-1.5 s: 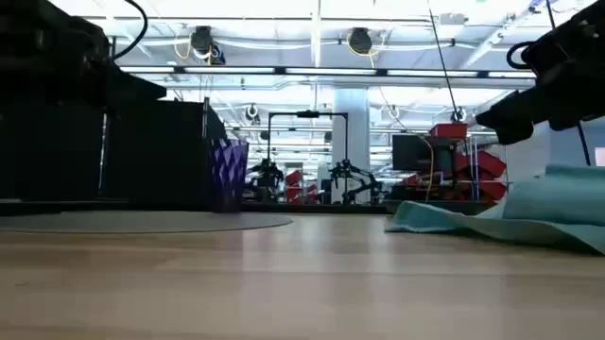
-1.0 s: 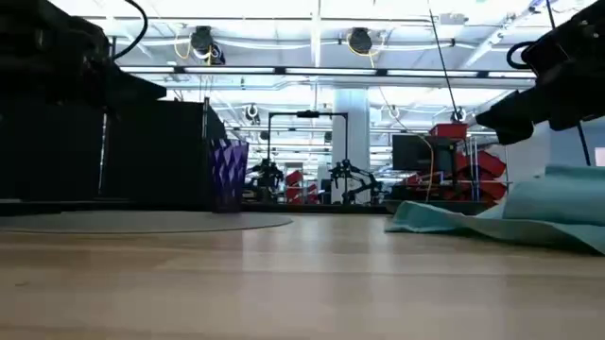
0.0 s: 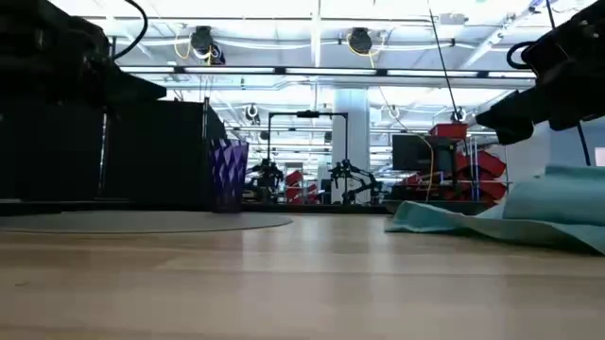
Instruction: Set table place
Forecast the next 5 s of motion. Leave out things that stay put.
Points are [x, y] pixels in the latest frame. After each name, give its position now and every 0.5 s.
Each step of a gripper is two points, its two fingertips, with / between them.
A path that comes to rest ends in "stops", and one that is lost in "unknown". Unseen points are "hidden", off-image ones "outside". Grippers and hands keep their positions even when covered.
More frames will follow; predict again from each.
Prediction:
left gripper: [166, 90]/[165, 94] [166, 90]/[165, 94] [166, 90]/[165, 94] [163, 72]/[162, 77] [156, 27]/[155, 33] [144, 0]/[143, 0] [206, 23]/[204, 28] [181, 73]/[178, 80] [168, 94]/[165, 100] [168, 101]/[164, 106] [168, 101]/[164, 106]
right gripper: [475, 116]/[477, 122] [475, 115]/[477, 121] [475, 115]/[477, 120] [479, 91]/[475, 101] [490, 31]/[470, 54] [459, 0]/[455, 0] [388, 21]/[387, 37] [320, 106]/[327, 117] [255, 146]/[264, 155] [236, 193]/[241, 198] [246, 212]/[251, 216]

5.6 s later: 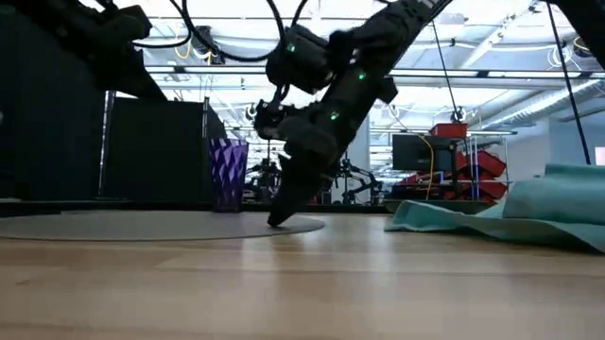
round gray placemat: [151, 226] [175, 244] [225, 261] [276, 278] stops
left gripper: [168, 101]/[164, 106] [168, 101]/[164, 106] [167, 99]/[164, 104] [166, 96]/[163, 102] [167, 95]/[164, 101] [169, 93]/[165, 99] [187, 90]/[183, 97] [232, 85]/[227, 95] [276, 80]/[270, 93] [280, 70]/[276, 84] [285, 61]/[282, 75]
right gripper: [268, 222]/[274, 226] [334, 237]/[341, 241] [431, 259]/[447, 263] [527, 280]/[552, 285] [493, 229]/[512, 233] [459, 177]/[472, 181] [436, 143]/[445, 146] [429, 135]/[436, 138] [422, 127]/[428, 130] [443, 151]/[453, 154] [464, 175]/[478, 177]

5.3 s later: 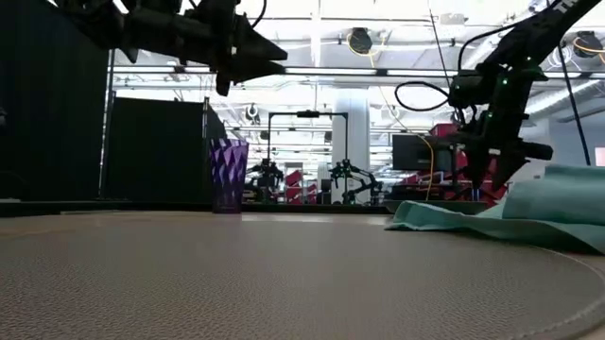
dark green plate: [438, 208] [433, 207] [428, 206] [423, 205] [402, 164] [352, 120] [294, 126] [264, 170] [266, 201] [259, 219] [257, 223]
left gripper: [287, 55]/[285, 70] [288, 53]/[285, 69] [288, 52]/[285, 67] [288, 50]/[285, 66] [288, 50]/[285, 66] [278, 35]/[276, 51] [265, 16]/[265, 33] [259, 7]/[261, 25] stops
right gripper: [476, 189]/[493, 191] [473, 194]/[486, 196] [469, 198]/[479, 201] [466, 203]/[472, 207] [442, 162]/[448, 169] [413, 129]/[419, 139] [375, 131]/[381, 142] [354, 166]/[362, 177] [353, 193]/[360, 203] [334, 198]/[345, 206] [365, 161]/[373, 164]

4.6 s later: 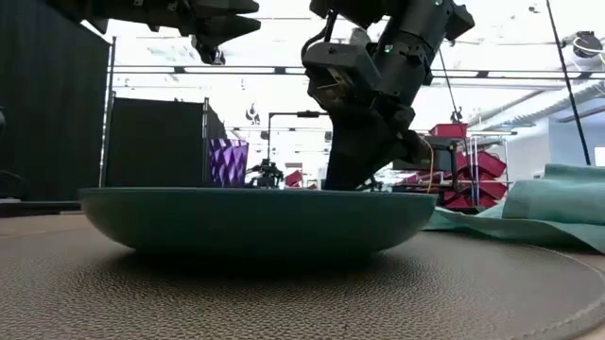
light teal cloth napkin: [531, 212] [531, 212] [531, 212] [531, 212] [531, 212] [531, 212] [531, 212] [528, 208] [524, 202] [520, 196] [482, 168]
left gripper: [259, 7]/[261, 25] [259, 7]/[261, 25] [270, 24]/[271, 40] [272, 23]/[273, 39] [273, 23]/[274, 39] [273, 23]/[274, 39] [273, 23]/[274, 39] [273, 23]/[274, 39] [273, 23]/[274, 39] [273, 23]/[274, 39] [279, 28]/[281, 43]
right gripper: [331, 199]/[342, 207] [373, 151]/[381, 153] [493, 146]/[498, 147] [528, 144]/[543, 142] [546, 140]/[564, 135] [564, 159]/[582, 156] [569, 166]/[588, 163] [544, 161]/[561, 159] [513, 155]/[526, 154] [482, 148]/[491, 148] [426, 58]/[433, 59]

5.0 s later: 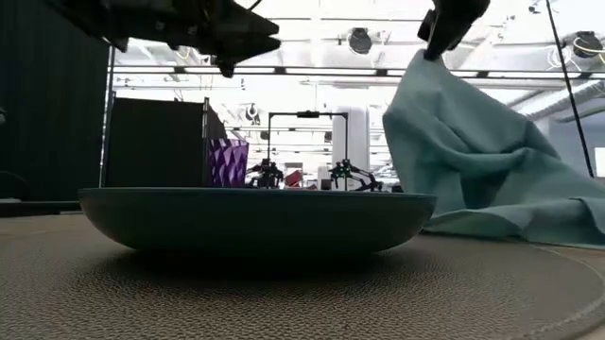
light teal cloth napkin: [482, 168] [479, 165] [471, 161] [468, 155] [474, 149] [483, 143] [500, 132] [512, 131] stops
left gripper: [279, 28]/[281, 43] [343, 47]/[344, 64] [372, 59]/[373, 76] [378, 46]/[379, 63] [382, 45]/[381, 63] [385, 62]/[380, 80] [383, 86]/[378, 102] [396, 105]/[392, 125] [411, 117]/[406, 138] [418, 113]/[413, 135] [425, 110]/[420, 131]
right gripper: [426, 58]/[433, 59] [422, 52]/[428, 53] [414, 38]/[420, 40] [417, 12]/[423, 13] outside outside outside outside outside outside outside

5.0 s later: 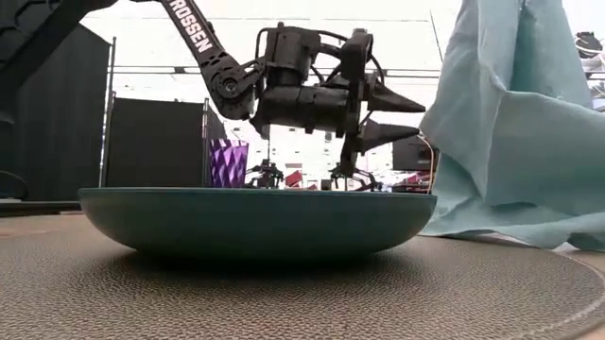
light teal cloth napkin: [515, 132] [516, 131] [516, 130] [507, 129] [452, 125] [376, 115] [350, 115] [343, 123] [344, 150] [324, 163] [302, 171]
left gripper: [425, 110]/[420, 131] [429, 100]/[425, 116] [434, 90]/[430, 101] [428, 71]/[425, 77] [375, 21]/[373, 26] [306, 4]/[304, 9] [281, 21]/[278, 25] [280, 17]/[277, 21] [266, 54]/[264, 59] [263, 70]/[260, 75] [263, 78]/[259, 82]
right gripper: outside outside outside outside outside [409, 14]/[413, 19] [382, 9]/[386, 13] [379, 30]/[383, 33] [404, 84]/[410, 86] [415, 127]/[422, 127] [418, 159]/[425, 155]

